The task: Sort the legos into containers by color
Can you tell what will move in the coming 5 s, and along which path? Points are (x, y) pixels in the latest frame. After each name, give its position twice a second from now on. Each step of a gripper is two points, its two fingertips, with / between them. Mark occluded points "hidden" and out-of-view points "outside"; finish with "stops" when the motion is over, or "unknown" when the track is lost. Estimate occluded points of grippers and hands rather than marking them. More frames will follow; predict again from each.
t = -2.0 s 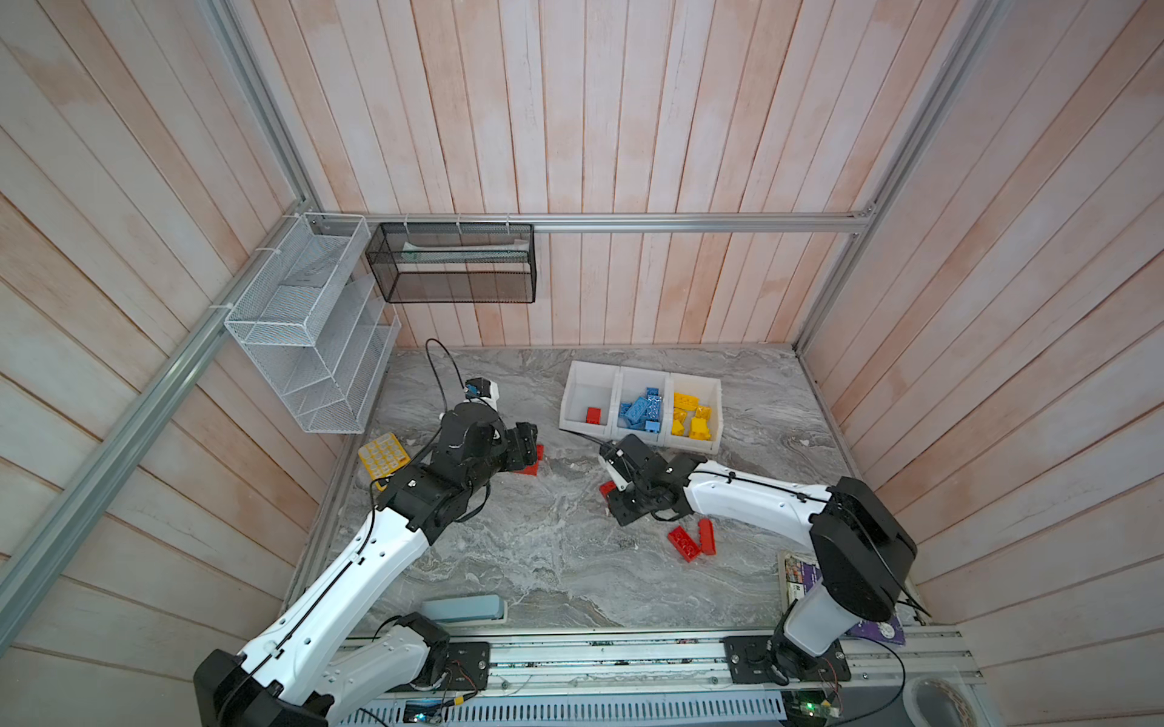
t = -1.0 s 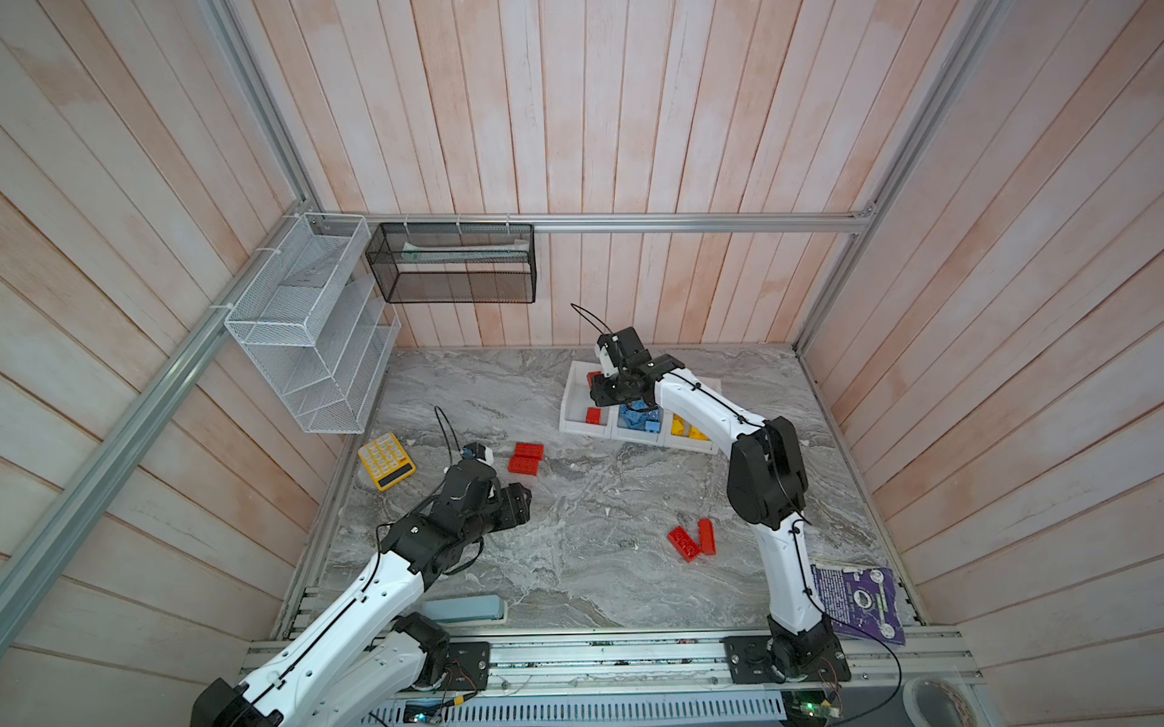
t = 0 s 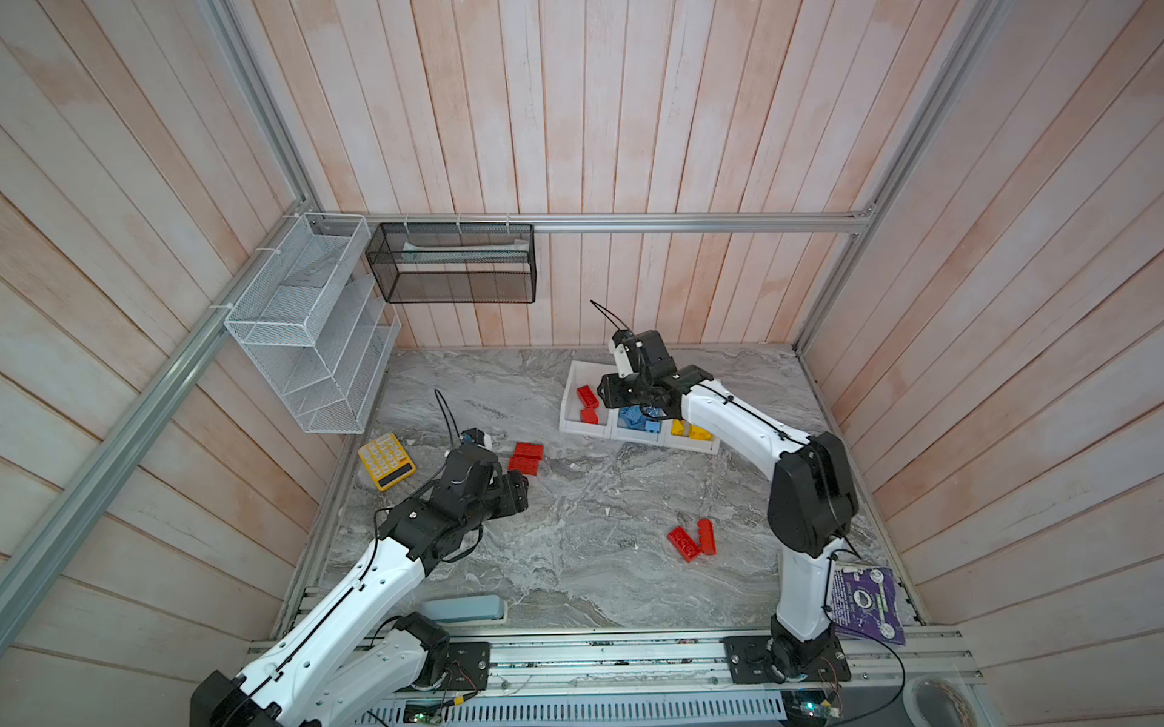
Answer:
left gripper: (526, 476)/(526, 507) (529, 465)/(529, 498) (540, 467)/(538, 498) (546, 460)/(544, 489) (550, 451)/(547, 476) (554, 433)/(552, 457) (558, 410)/(558, 436) (591, 382)/(587, 407) (601, 373)/(599, 399) (609, 371)/(607, 398) (601, 376)/(599, 408)
right gripper: (600, 400)/(604, 378) (653, 445)/(640, 414) (673, 502)/(660, 463) (673, 503)/(660, 465) (679, 503)/(666, 462) (681, 505)/(669, 463) (682, 507)/(671, 465) (679, 507)/(668, 465) (678, 507)/(667, 465) (682, 505)/(671, 465) (680, 497)/(671, 457)

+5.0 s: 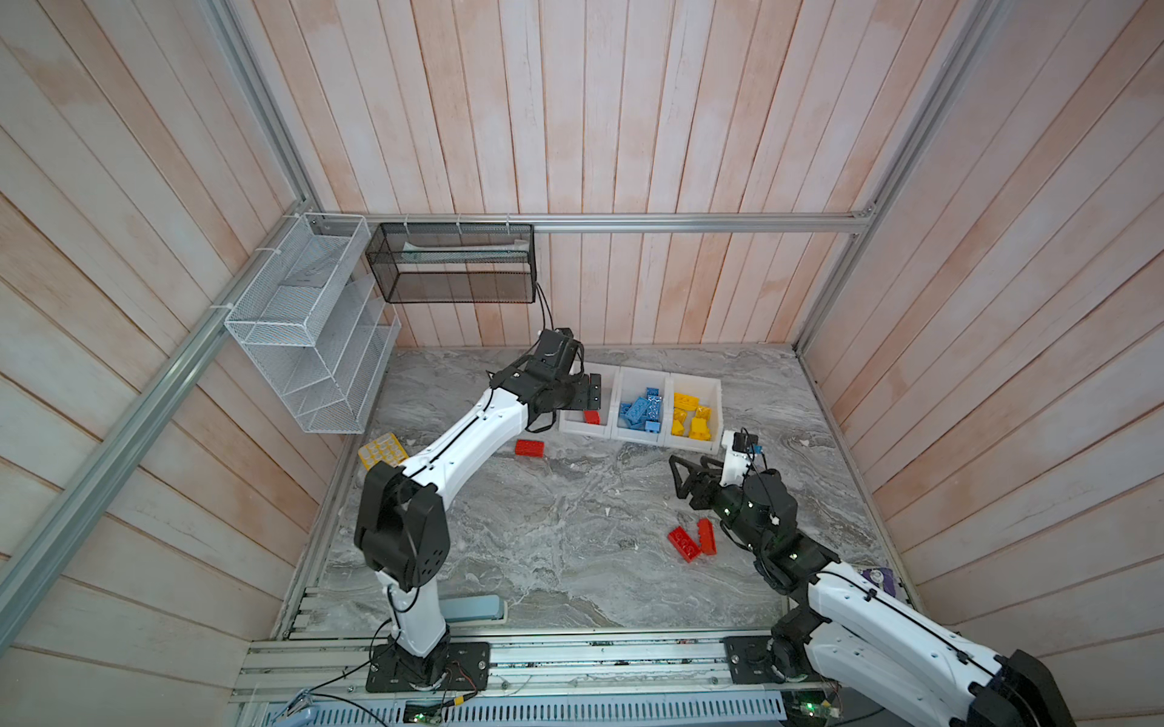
red lego brick: (706, 536) (706, 536) (705, 536) (704, 534) (703, 532) (689, 505) (640, 425) (592, 381) (589, 390) (590, 398) (591, 403)
left gripper: (600, 376)/(598, 409) (578, 440)/(575, 477) (563, 485)/(558, 523) (561, 482)/(554, 521) (558, 480)/(550, 519) (552, 477)/(544, 517) (535, 471)/(532, 511) (537, 473)/(535, 511) (538, 474)/(538, 512) (540, 463)/(540, 497) (541, 445)/(541, 478)
right gripper: (680, 496)/(671, 456) (686, 502)/(678, 468) (696, 515)/(694, 490) (695, 521)/(700, 505) (694, 526)/(706, 520) (680, 502)/(696, 502) (632, 422)/(647, 423) (585, 380)/(600, 384) (583, 382)/(597, 388) (605, 394)/(602, 378) (630, 431)/(616, 402)

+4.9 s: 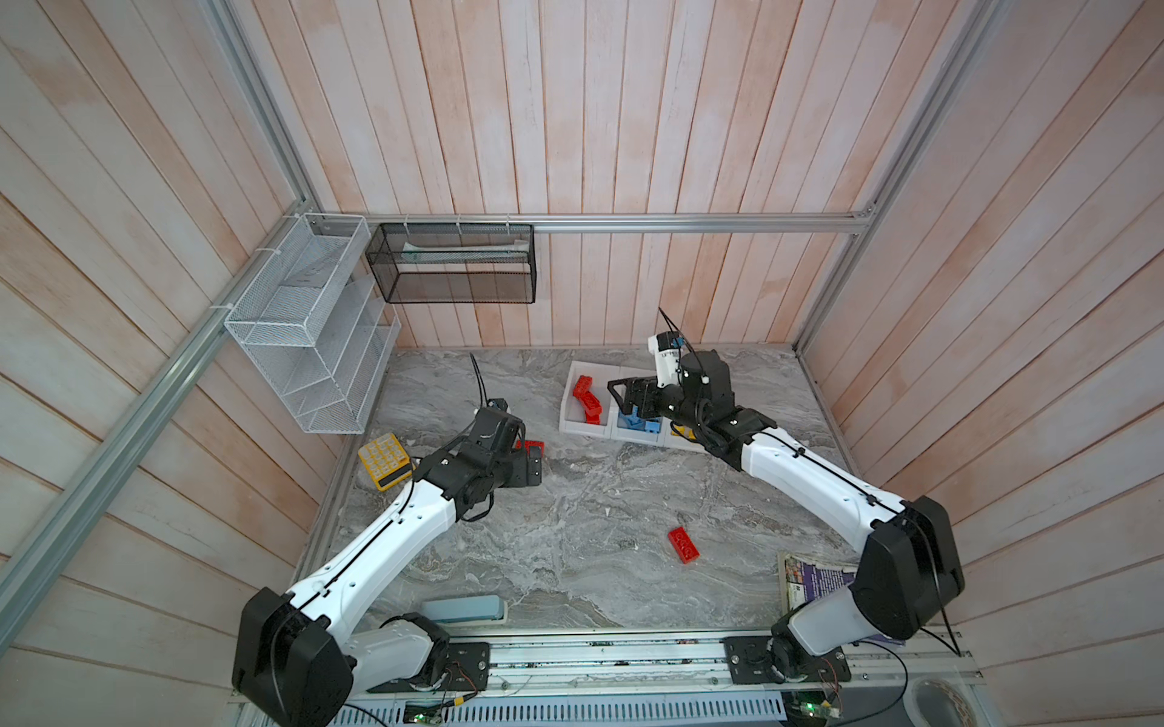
red lego brick: (529, 447) hidden hidden hidden hidden hidden hidden hidden hidden hidden (602, 393)
left gripper: (540, 451)/(540, 483) (542, 431)/(542, 462) (557, 431)/(555, 458) (557, 431)/(555, 456) (553, 433)/(549, 454) (544, 420)/(540, 445) (559, 397)/(556, 422) (590, 368)/(587, 393) (609, 356)/(605, 381) (616, 359)/(613, 385) (619, 363)/(615, 391)
right gripper: (622, 411)/(607, 383) (653, 487)/(638, 453) stops

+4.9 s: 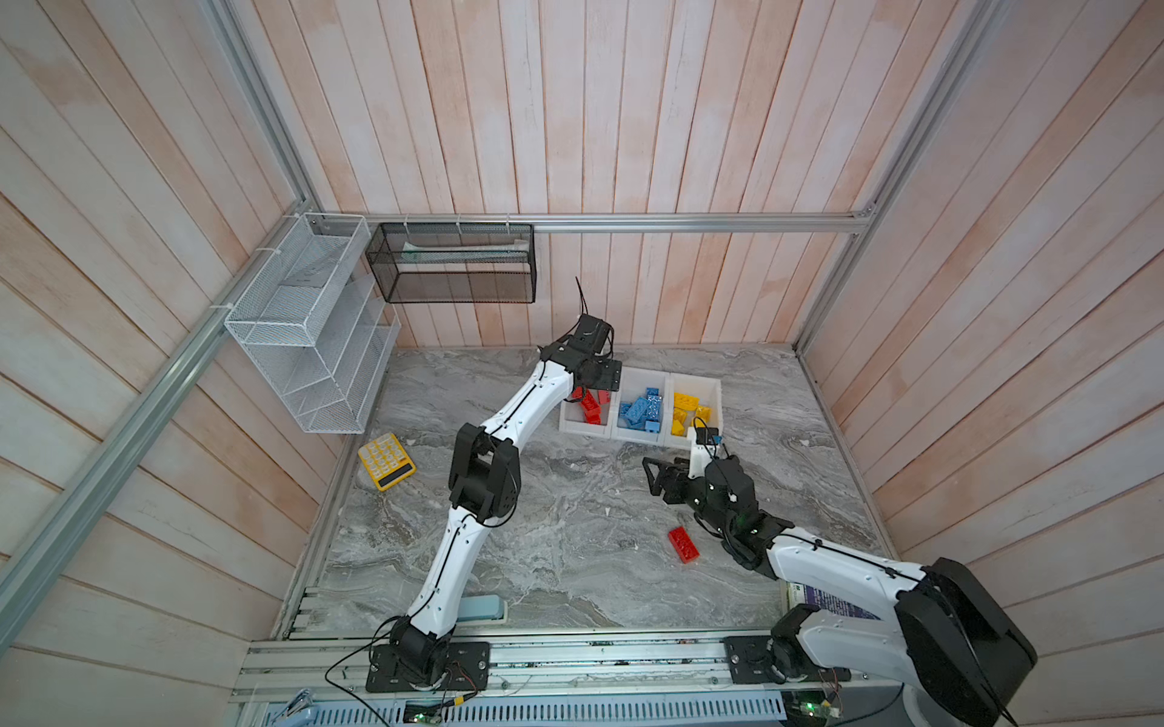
red lego brick: (682, 543) (682, 543) (682, 543) (682, 543) (682, 543) hidden hidden hidden hidden hidden (590, 386)
left gripper: (620, 363)/(617, 391) (607, 360)/(604, 391) (569, 394)/(566, 433) (544, 436)/(540, 476) (544, 447)/(538, 485) (542, 447)/(536, 486) (538, 447)/(532, 488) stops
right gripper: (653, 494)/(644, 458) (649, 487)/(640, 454) (644, 482)/(635, 453) (649, 502)/(648, 473) (658, 540)/(657, 509) (667, 551)/(677, 532) (669, 556)/(687, 545) (649, 536)/(664, 527) (597, 471)/(609, 458) (589, 422)/(602, 412) (585, 392)/(594, 380)

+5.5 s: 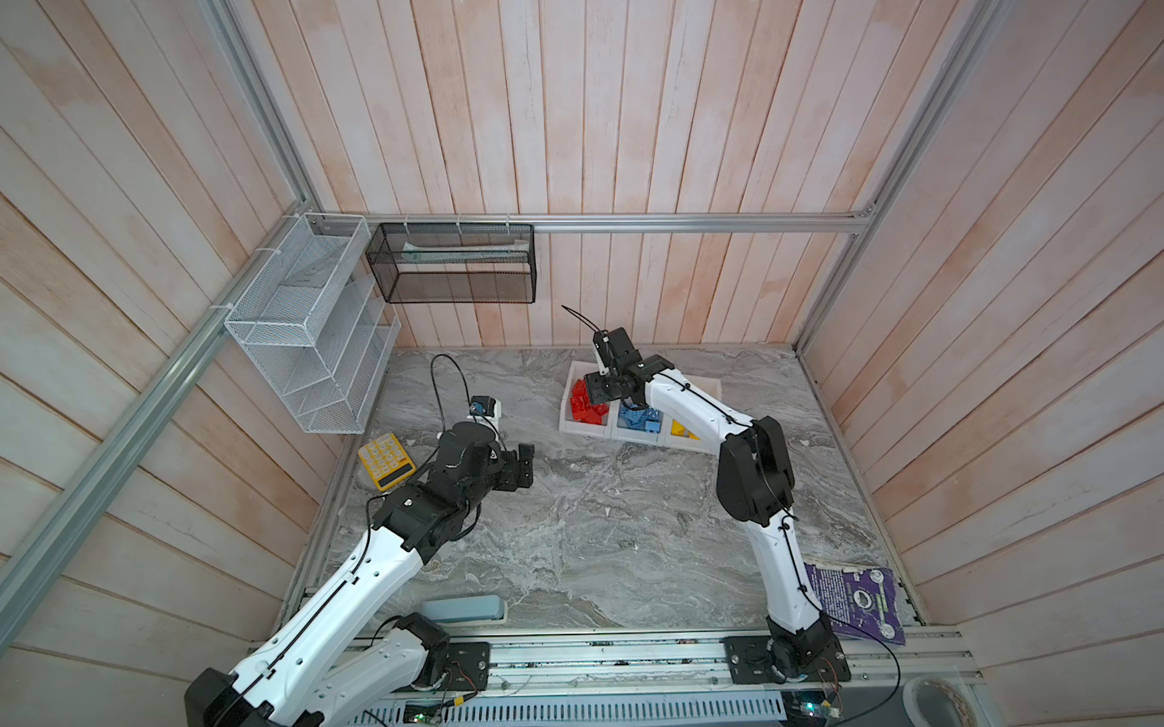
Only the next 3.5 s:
left gripper: (531, 445)/(529, 485) (476, 450)/(497, 474) (422, 454)/(464, 463) (420, 432)/(456, 447) (432, 427)/(468, 438) stops
right gripper: (589, 402)/(587, 376) (672, 425)/(699, 422) (755, 449)/(811, 467) (770, 447)/(823, 469) (751, 435)/(804, 449) stops

